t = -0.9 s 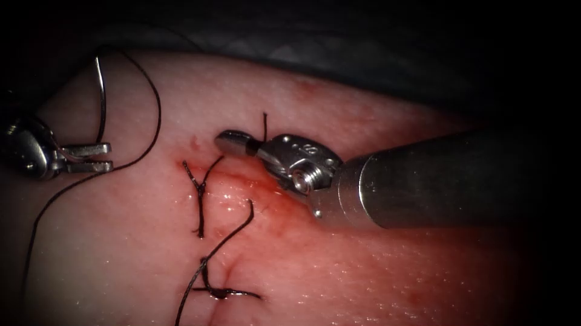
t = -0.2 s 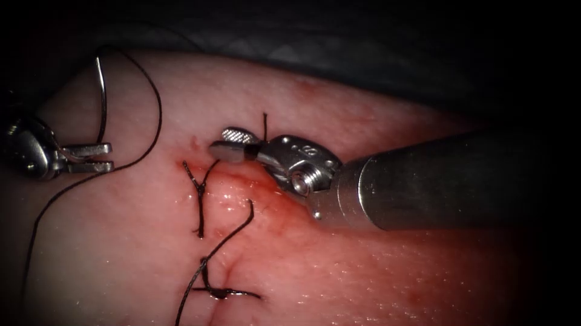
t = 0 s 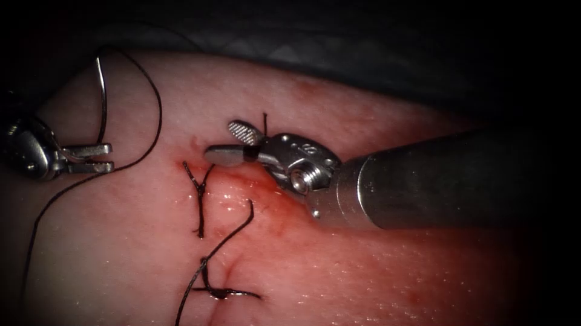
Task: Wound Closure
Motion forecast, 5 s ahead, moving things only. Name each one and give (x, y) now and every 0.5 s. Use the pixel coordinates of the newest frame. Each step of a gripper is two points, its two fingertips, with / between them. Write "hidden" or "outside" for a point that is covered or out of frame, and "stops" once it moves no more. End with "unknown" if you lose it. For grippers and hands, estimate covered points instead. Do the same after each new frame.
black suture thread: (136, 179) (136, 179) (136, 179) (136, 179) (137, 180) (138, 181) (138, 181) (141, 179) (145, 175) stops
right gripper: (229, 123)/(204, 154) (235, 135)/(210, 166) (254, 142)/(230, 172) (285, 130)/(261, 158) (279, 111)/(255, 134) (263, 110)/(248, 123) (253, 111)/(248, 117) (252, 95)/(249, 100) (258, 72)/(255, 76) (254, 65)/(248, 72) (263, 62)/(243, 79)

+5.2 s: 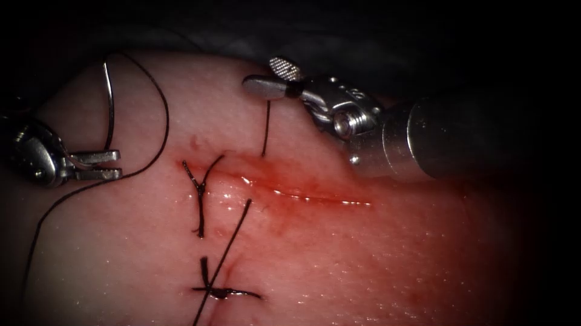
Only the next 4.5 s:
black suture thread: (146, 175) (146, 176) (145, 176) (146, 182) (146, 189) (143, 192) stops
curved metal suture needle: (112, 110) (112, 110) (113, 112) (87, 138) (54, 169) (29, 175) (25, 176) stops
left gripper: (119, 155)/(121, 173) (119, 155)/(121, 173) (124, 148)/(127, 169) (82, 130)/(84, 182) (27, 109)/(30, 198) outside outside outside outside (97, 198)/(90, 291)
right gripper: (271, 60)/(242, 83) (271, 79)/(245, 106) (277, 110)/(248, 143) (279, 118)/(250, 152) (280, 120)/(251, 153) (279, 121)/(251, 156) (275, 124)/(246, 158) (278, 121)/(251, 157) (288, 109)/(264, 147) (297, 100)/(274, 139)

